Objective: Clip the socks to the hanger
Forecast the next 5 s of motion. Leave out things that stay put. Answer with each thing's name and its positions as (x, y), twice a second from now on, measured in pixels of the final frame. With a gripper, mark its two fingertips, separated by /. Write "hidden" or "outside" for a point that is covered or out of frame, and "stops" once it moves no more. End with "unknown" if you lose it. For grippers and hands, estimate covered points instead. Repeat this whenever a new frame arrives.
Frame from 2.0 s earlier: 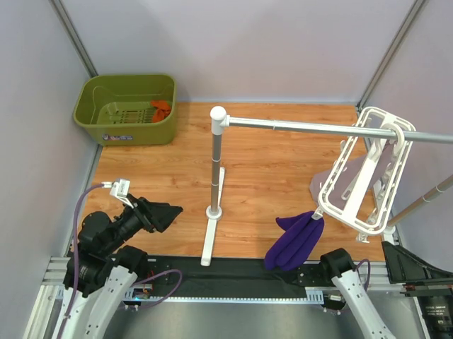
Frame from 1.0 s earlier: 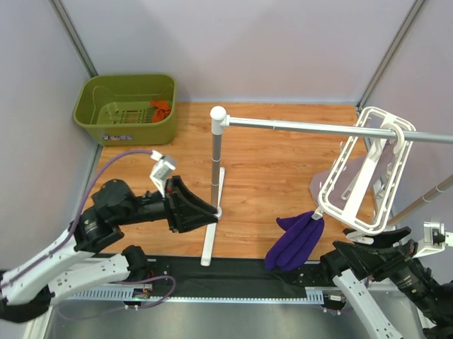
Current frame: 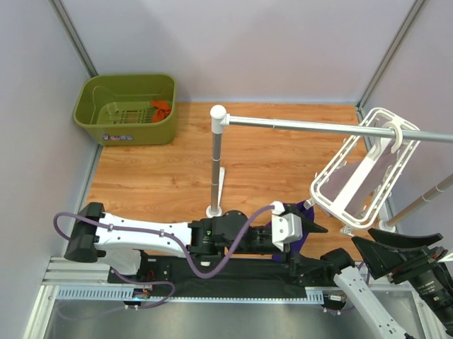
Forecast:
white clip hanger: (365, 168) (368, 169) (374, 168) (373, 166) (375, 176) (374, 172) (375, 173) (374, 172) (374, 170) (377, 163) (384, 154)
purple cloth: (292, 230) (294, 237) (296, 236) (295, 234) (292, 226) (292, 229) (291, 228) (290, 226) (287, 227) (287, 224) (287, 221)
pale pink cloth: (357, 182) (359, 181) (356, 179) (361, 179) (364, 187) (365, 186) (365, 186) (365, 186) (365, 186) (375, 184) (389, 182)
robot's left gripper: (326, 230)/(331, 262) (350, 216)/(359, 251) (355, 217)/(362, 237) (356, 222)/(358, 226) (340, 228)/(341, 232) (337, 234)/(337, 238) (340, 238)/(340, 242) (339, 238)/(339, 241) (337, 232)/(338, 247) (256, 204)/(261, 215) (155, 130)/(164, 130)
robot's right gripper: (355, 236)/(369, 229) (352, 241)/(365, 232) (352, 241)/(364, 231) (354, 240)/(367, 231) (344, 231)/(354, 224) (342, 235)/(349, 220) (335, 227)/(341, 214) (338, 226)/(341, 218) (339, 221)/(340, 220) (339, 216)/(339, 216) (333, 213)/(333, 213)

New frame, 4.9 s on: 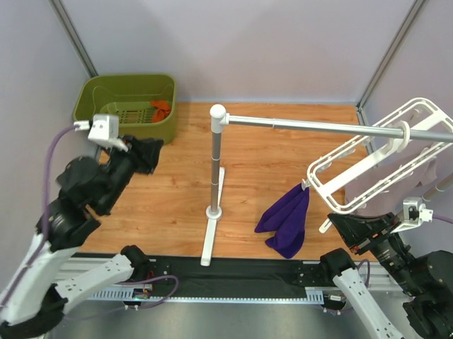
white clip hanger: (382, 155) (389, 150) (396, 146) (401, 145) (406, 144) stops
orange sock: (160, 108) (160, 108) (160, 108) (161, 109) (161, 109) (157, 107) (146, 93) (153, 98) (157, 110) stops
orange sock: (159, 115) (159, 115) (159, 115) (159, 115) (159, 115) (154, 115) (143, 105) (149, 109) (156, 117) (158, 118) (157, 122)
pale pink cloth: (388, 182) (394, 183) (400, 184) (403, 184) (406, 184) stops
robot's left gripper: (156, 140)/(165, 140) (148, 90)/(163, 86) (147, 90)/(162, 86) (146, 99)/(160, 94) (152, 111)/(162, 107) (147, 98)/(147, 98) (141, 77)/(141, 77) (148, 83)/(148, 83) (153, 104)/(156, 102) (153, 115)/(160, 109) (153, 113)/(154, 112)
robot's right gripper: (332, 213)/(332, 213) (331, 212)/(332, 212) (340, 205)/(340, 205) (346, 205)/(346, 205) stops

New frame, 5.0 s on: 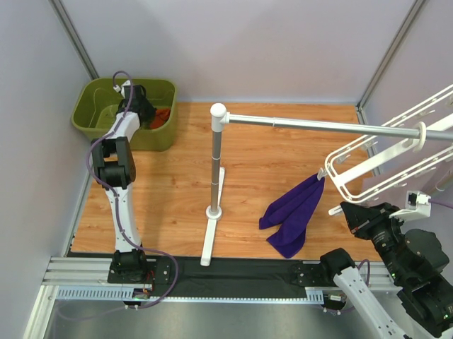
white clip hanger: (408, 143) (408, 143) (408, 143) (409, 143) (409, 143) (409, 143) (409, 143) (406, 143) (402, 144) (400, 147) (395, 149)
orange sock: (157, 114) (152, 112) (148, 110) (148, 110) (148, 111) (149, 112) (149, 108) (143, 91) (144, 102) (149, 118) (175, 136)
robot's left gripper: (153, 112)/(154, 112) (151, 107)/(151, 107) (148, 90)/(148, 90) (143, 99)/(152, 92) (148, 109)/(152, 106) (150, 111)/(154, 109) (151, 105)/(151, 105) (139, 75)/(139, 75) (132, 96)/(132, 96) (142, 109)/(142, 109) (172, 121)/(172, 121)
robot's right gripper: (345, 203)/(346, 203) (344, 202)/(345, 203) (344, 202)/(345, 202) (343, 201)/(344, 201) (343, 200)/(343, 200) (343, 200)/(343, 200) (343, 200)/(343, 200) (339, 199)/(340, 199) (333, 198)/(333, 198) (333, 203)/(333, 203) (335, 209)/(335, 209)

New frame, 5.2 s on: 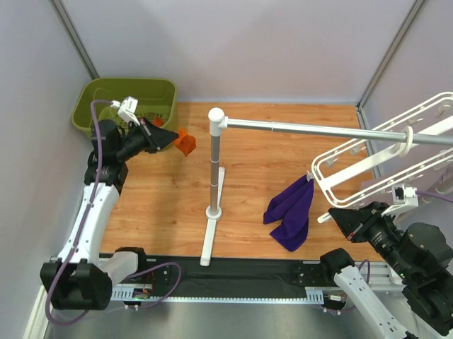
white clip hanger: (394, 150) (385, 147) (379, 147) (372, 146) (370, 146) (370, 145) (362, 143) stops
orange sock: (185, 142) (181, 182) (185, 210) (223, 237) (244, 242) (248, 240) (248, 240) (248, 240) (249, 240) (255, 238) (267, 231)
purple cloth: (290, 213) (289, 214) (288, 215) (287, 217) (287, 219) stops
pale pink cloth: (407, 187) (404, 181) (406, 181) (385, 177) (374, 178) (372, 178) (368, 177) (362, 172) stops
robot's left gripper: (177, 134)/(177, 134) (169, 179)/(169, 179) (180, 205)/(180, 205) (225, 233)/(225, 233) (240, 224)/(245, 227) (228, 226)/(242, 231) (226, 230)/(241, 228) (233, 235)/(250, 239) (239, 231)/(256, 239) (248, 236)/(248, 236) (262, 224)/(262, 224)
robot's right gripper: (332, 209)/(333, 209) (327, 209)/(327, 209) (323, 212)/(324, 212) (324, 217)/(324, 217) stops

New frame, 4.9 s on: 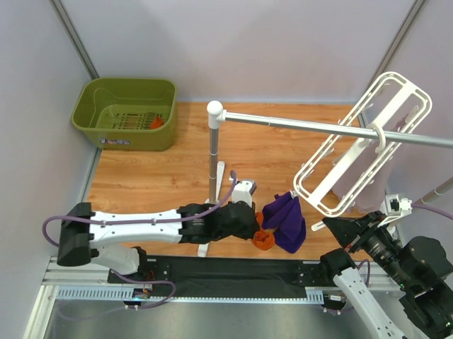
white clip hanger: (362, 144) (362, 145) (363, 145) (364, 144) (365, 142) (365, 140) (365, 139) (366, 142) (366, 148) (363, 158) (362, 163)
orange sock: (263, 234) (279, 223) (291, 210) (293, 211) (294, 211) (294, 211) (294, 211) (296, 211) (296, 212) stops
pale pink cloth: (365, 174) (365, 174) (366, 174) (367, 174) (371, 174) (375, 172) (376, 172) (372, 171) (369, 174) (368, 181) (368, 185)
robot's left gripper: (259, 227)/(259, 227) (273, 218)/(273, 218) (284, 203)/(284, 203) (287, 205)/(287, 205) (289, 207)/(289, 207) (291, 206)/(291, 206) (293, 206)/(293, 206) (295, 206)/(295, 206) (295, 206)/(295, 206) (291, 208)/(291, 208) (290, 208)/(290, 208)
robot's right gripper: (326, 218)/(326, 218) (324, 218)/(324, 218) (323, 217)/(323, 217) (322, 216)/(323, 216) (320, 212)/(320, 212) (316, 208)/(317, 208) (317, 209)/(317, 209) (316, 210)/(319, 210) (315, 219)/(322, 221) (329, 237)/(340, 233) (328, 238)/(340, 223)

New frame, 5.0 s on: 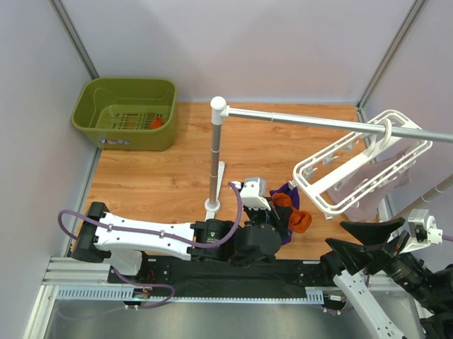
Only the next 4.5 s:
purple cloth: (282, 215) (282, 217) (282, 218) (280, 216) (281, 218) (280, 217) (279, 213) (275, 203) (278, 212) (281, 220)
robot's right gripper: (328, 238)/(340, 223) (322, 223)/(333, 209) (317, 215)/(324, 205) (318, 212)/(321, 208) (315, 219)/(327, 204) (311, 218)/(322, 202) (307, 213)/(314, 200) (305, 206)/(310, 197) (317, 211)/(324, 199) (318, 221)/(326, 206)

